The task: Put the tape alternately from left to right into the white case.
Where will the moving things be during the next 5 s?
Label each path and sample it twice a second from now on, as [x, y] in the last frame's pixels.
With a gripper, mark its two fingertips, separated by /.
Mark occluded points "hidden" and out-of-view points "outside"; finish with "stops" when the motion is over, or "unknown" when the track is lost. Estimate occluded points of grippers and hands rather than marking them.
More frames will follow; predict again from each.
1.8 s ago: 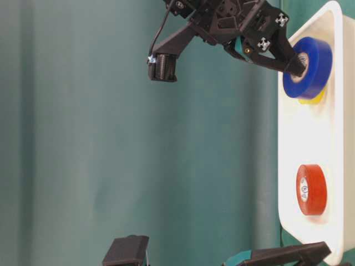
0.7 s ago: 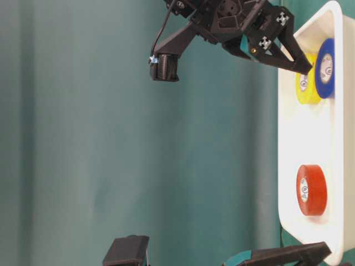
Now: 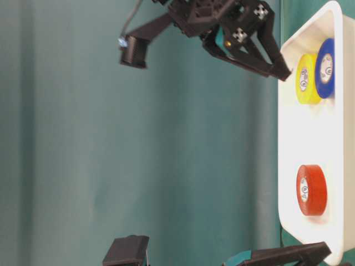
robot's left gripper: [318, 240]/outside [318, 239]/outside [318, 240]/outside [326, 246]/outside outside outside outside outside outside outside outside
robot's right gripper: [284, 79]/[269, 72] [278, 69]/[264, 72] [307, 44]/[285, 62] [312, 38]/[290, 60] [314, 37]/[291, 59] stops

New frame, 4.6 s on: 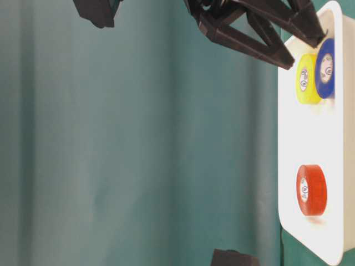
black tape roll: hidden hidden hidden [304, 229] [272, 205] [259, 195] [253, 190] [286, 169] [307, 150] [319, 139] [333, 141]
robot's left gripper: outside outside outside [289, 219]/[291, 220] [257, 197]/[258, 197] [243, 189]/[244, 190] [242, 189]/[243, 188] [282, 175]/[284, 175] [296, 150]/[298, 149] [307, 138]/[309, 137] [291, 144]/[320, 133]
robot's right gripper: [315, 39]/[292, 62] [314, 38]/[292, 61] [314, 39]/[292, 62] [315, 38]/[292, 61] [315, 39]/[292, 61] [315, 39]/[292, 62] [316, 41]/[293, 64] [312, 46]/[290, 68] stops

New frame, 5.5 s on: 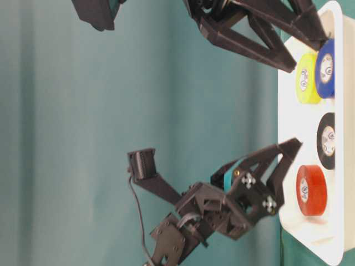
white tape roll: hidden hidden hidden hidden hidden hidden hidden hidden hidden [354, 100] [331, 100]
robot's left gripper: [271, 145]/[297, 137] [272, 177]/[302, 181] [280, 199]/[313, 213] [301, 215]/[340, 242] [312, 233]/outside [314, 234]/outside [317, 237]/outside stops
robot's right gripper: [317, 42]/[294, 65] outside/[341, 71] outside/[343, 78] outside/[344, 76] outside/[344, 76] outside/[350, 75] outside outside outside outside [352, 84]/[336, 91]

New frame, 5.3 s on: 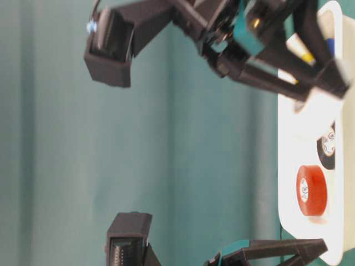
white tape roll: [317, 101] [271, 120] [278, 125] [281, 129] [298, 134] [312, 138] stops
robot's left gripper: [319, 239]/outside [320, 240]/outside [319, 237]/outside [319, 237]/outside [318, 236]/outside [316, 232]/outside [316, 232]/outside [316, 232]/outside [316, 232]/outside [308, 221]/[350, 258] [308, 140]/outside
robot's right gripper: [335, 95]/[321, 100] [282, 128]/[274, 125] [289, 133]/[284, 127] [291, 139]/[286, 134] [292, 147]/[278, 132] [287, 144]/[274, 130] [273, 131]/[260, 122] [270, 83]/[255, 89] [257, 10]/[245, 32] outside outside

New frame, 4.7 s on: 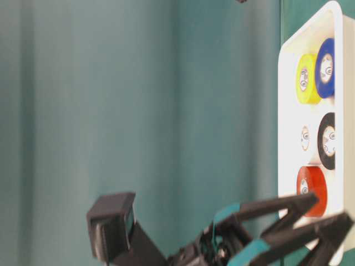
robot's left gripper: [308, 194]/[352, 224] [308, 113]/outside [301, 33]/outside outside outside outside outside outside outside outside outside

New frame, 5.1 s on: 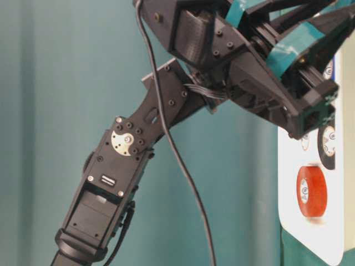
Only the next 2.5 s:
teal tape roll: [343, 1] [320, 34] [296, 104] [295, 165] [312, 193] [317, 198]
robot's left gripper: outside [314, 32]/[318, 35] [291, 111]/[295, 114] [296, 175]/[299, 178] [315, 204]/[318, 206] [319, 206]/[323, 209]

